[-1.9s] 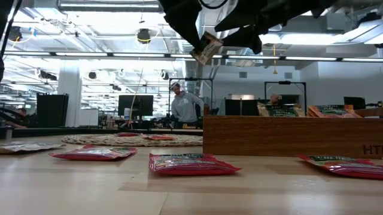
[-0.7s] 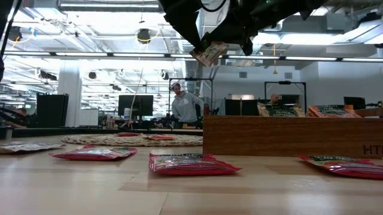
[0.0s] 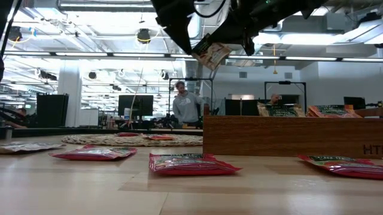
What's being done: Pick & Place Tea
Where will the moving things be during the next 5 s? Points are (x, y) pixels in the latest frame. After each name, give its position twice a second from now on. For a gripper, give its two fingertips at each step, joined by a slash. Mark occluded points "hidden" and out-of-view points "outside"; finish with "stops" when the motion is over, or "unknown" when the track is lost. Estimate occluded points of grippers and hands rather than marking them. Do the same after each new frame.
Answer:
beige tea packet: (211, 53) (236, 49) (261, 61) (286, 74) (296, 81) (283, 82) (269, 82) (269, 88) (265, 94) (272, 105) (279, 116)
wooden tea box: (297, 134) (297, 134) (297, 134) (297, 134) (296, 134) (292, 134) (288, 134) stops
robot's left gripper: (191, 53)/(192, 54) (149, 62)/(150, 66) (151, 67)/(154, 71) (148, 73)/(150, 76) (149, 72)/(151, 76) (151, 73)/(153, 76) stops
robot's right gripper: (209, 41)/(209, 41) (232, 38)/(232, 38) (272, 14)/(272, 14) (288, 47)/(288, 47) (302, 78)/(302, 78) (296, 62)/(296, 62) (268, 66)/(268, 66) (268, 71)/(268, 71) (263, 80)/(263, 80) (261, 76)/(265, 81) (264, 36)/(265, 39)

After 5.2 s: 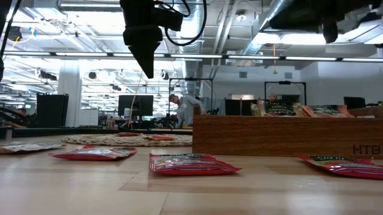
beige tea packet: (29, 148) (29, 148) (29, 148) (29, 148) (29, 148) (29, 148) (24, 148) (25, 146) (32, 144) (100, 104) (168, 65)
robot's left gripper: (152, 75)/(153, 78) (152, 75)/(152, 78) (108, 102)/(104, 105) (78, 114)/(71, 112) (45, 123)/(31, 122) (54, 130)/(41, 131) (39, 147)/(24, 149) (42, 151)/(35, 152) (45, 147)/(45, 147) (77, 104)/(77, 104) (177, 42)/(177, 42)
robot's right gripper: (270, 25)/(270, 27) (294, 30)/(295, 31) (316, 39)/(316, 39) (316, 37)/(316, 37) (316, 36)/(316, 36) (316, 35)/(316, 35) (316, 35)/(316, 35) (316, 35)/(316, 35) (316, 35)/(316, 35) (316, 34)/(316, 34) (297, 0)/(297, 3)

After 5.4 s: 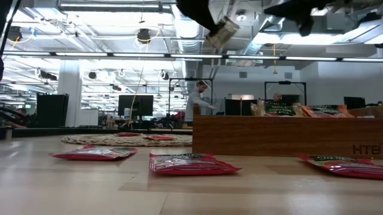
beige tea packet: (223, 33) (225, 42) (226, 49) (227, 52) (227, 53) (228, 54) (247, 47) (277, 34) (284, 60) (282, 86) (278, 94)
robot's left gripper: (216, 29)/(216, 29) (224, 41)/(224, 41) (222, 44)/(222, 44) (220, 46)/(220, 46) (221, 46)/(221, 46) (217, 46)/(217, 46) (194, 50)/(195, 57) (166, 69)/(168, 73) (170, 66)/(171, 69) stops
robot's right gripper: outside/(263, 12) (238, 16)/(239, 31) (221, 29)/(223, 42) (222, 38)/(224, 47) (223, 44)/(223, 44) (223, 44)/(223, 45) (226, 40)/(226, 40) (268, 21)/(268, 21) (276, 42)/(276, 42) (276, 71)/(276, 71) (273, 80)/(273, 80)

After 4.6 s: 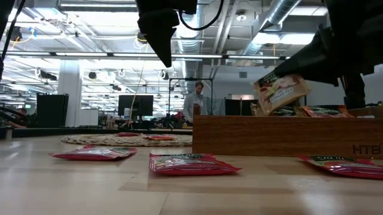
beige tea packet: (281, 91) (277, 94) (274, 98) (275, 104) (280, 110) stops
robot's left gripper: (169, 64)/(171, 67) (169, 64)/(171, 67) (169, 64)/(170, 67) (169, 64)/(170, 67) (169, 64)/(170, 67) (168, 66)/(170, 68) (181, 66)/(183, 68) (175, 84)/(180, 84) (159, 115)/(164, 116) (156, 120)/(160, 121) (154, 129)/(158, 130)
robot's right gripper: (276, 72)/(276, 72) (271, 81)/(271, 81) (269, 82)/(269, 82) (267, 79)/(271, 84) (267, 68)/(271, 74) (274, 11)/(276, 15) (306, 15)/(306, 15) (323, 23)/(323, 23) stops

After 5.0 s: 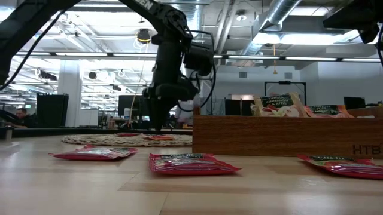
orange-red tea packet: (159, 137) (158, 137) (156, 136) (159, 130) (178, 102) (239, 44) (261, 28) (258, 32) (250, 45) (253, 49) (255, 50)
robot's left gripper: (154, 129)/(158, 130) (157, 132)/(160, 134) (155, 141)/(158, 143) (155, 142)/(155, 142) (173, 109)/(173, 109) (253, 28)/(253, 28) (263, 21)/(263, 21) (262, 27)/(262, 27) (252, 39)/(252, 39) stops
robot's right gripper: (323, 25)/(323, 25) (323, 25)/(323, 25) (324, 26)/(324, 26) (324, 26)/(324, 26) (323, 22)/(323, 22) (312, 10)/(312, 14) (286, 6)/(287, 19) (268, 26)/(271, 38) (262, 24)/(264, 36) (255, 43)/(258, 53) (253, 42)/(255, 49)

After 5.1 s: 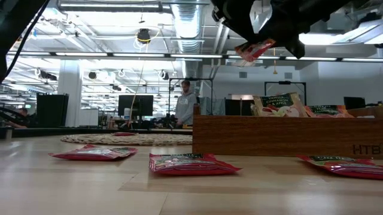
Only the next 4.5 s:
orange-red tea packet: (255, 50) (258, 57) (276, 54) (303, 57) (320, 69) (324, 81) (327, 93) (330, 103) (335, 112) (336, 110)
robot's left gripper: (254, 38)/(254, 38) (252, 39)/(253, 39) (218, 58)/(219, 60) (191, 72)/(194, 74) stops
robot's right gripper: (253, 43)/(255, 48) (258, 52)/(258, 52) (270, 52)/(270, 52) (311, 39)/(311, 39) (323, 78)/(323, 78) (331, 90)/(331, 90) (329, 96)/(329, 96) (330, 97)/(330, 97) (324, 98)/(329, 107) (330, 82)/(333, 89)

